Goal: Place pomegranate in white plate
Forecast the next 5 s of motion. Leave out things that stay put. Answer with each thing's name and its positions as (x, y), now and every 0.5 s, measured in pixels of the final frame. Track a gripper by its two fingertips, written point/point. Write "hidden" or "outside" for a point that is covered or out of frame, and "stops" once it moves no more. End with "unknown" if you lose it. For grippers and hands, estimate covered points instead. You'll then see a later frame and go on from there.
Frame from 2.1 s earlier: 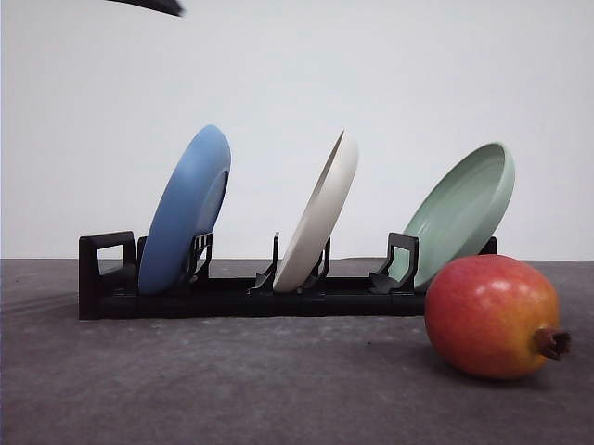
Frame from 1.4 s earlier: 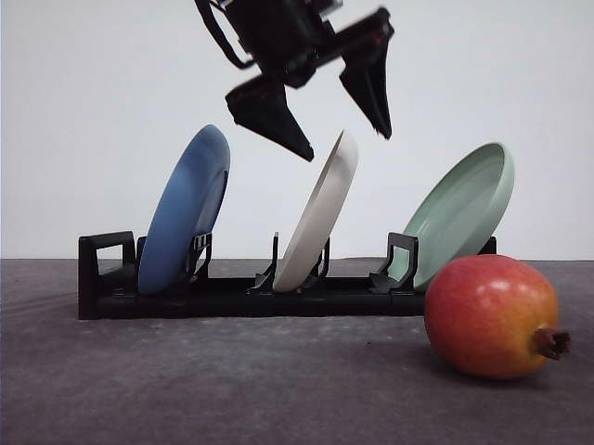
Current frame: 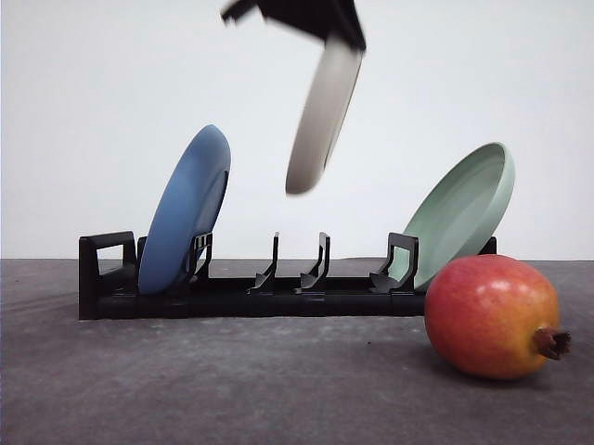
white plate: (327, 107) (287, 32) (234, 110) (209, 250) (193, 348) (193, 376) stops
red pomegranate: (493, 317) (493, 317) (493, 317) (493, 317) (493, 317) (493, 317) (493, 317) (493, 317) (493, 317) (493, 317) (460, 245)
robot's left gripper: (369, 45)/(369, 45) outside (300, 43)/(300, 43) (269, 286)/(269, 286) (253, 439)/(253, 439) (256, 394)/outside (247, 199)/(317, 232) outside outside outside outside
robot's right gripper: outside outside outside outside outside outside outside (462, 52)/(517, 119) (450, 235)/(528, 263) (430, 331)/(508, 350) (417, 285)/(472, 300)

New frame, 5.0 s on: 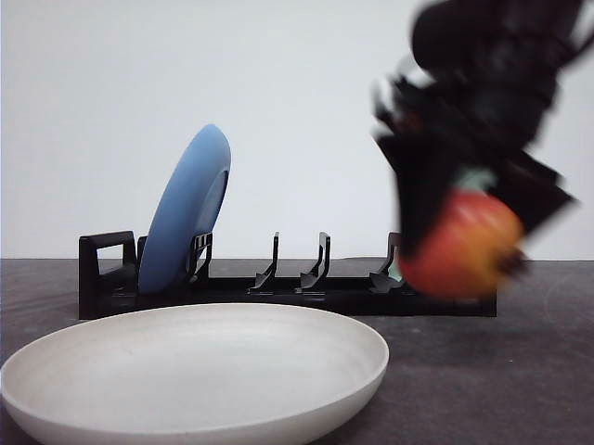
red pomegranate: (460, 245) (267, 236) (228, 298) (229, 311) (229, 316) (230, 321) stops
robot's right gripper: (417, 285)/(472, 300) (186, 231)/(256, 250) (154, 348)/(234, 348) (155, 347)/(234, 347) (148, 360)/(257, 358) (167, 268)/(269, 286) outside outside outside stops

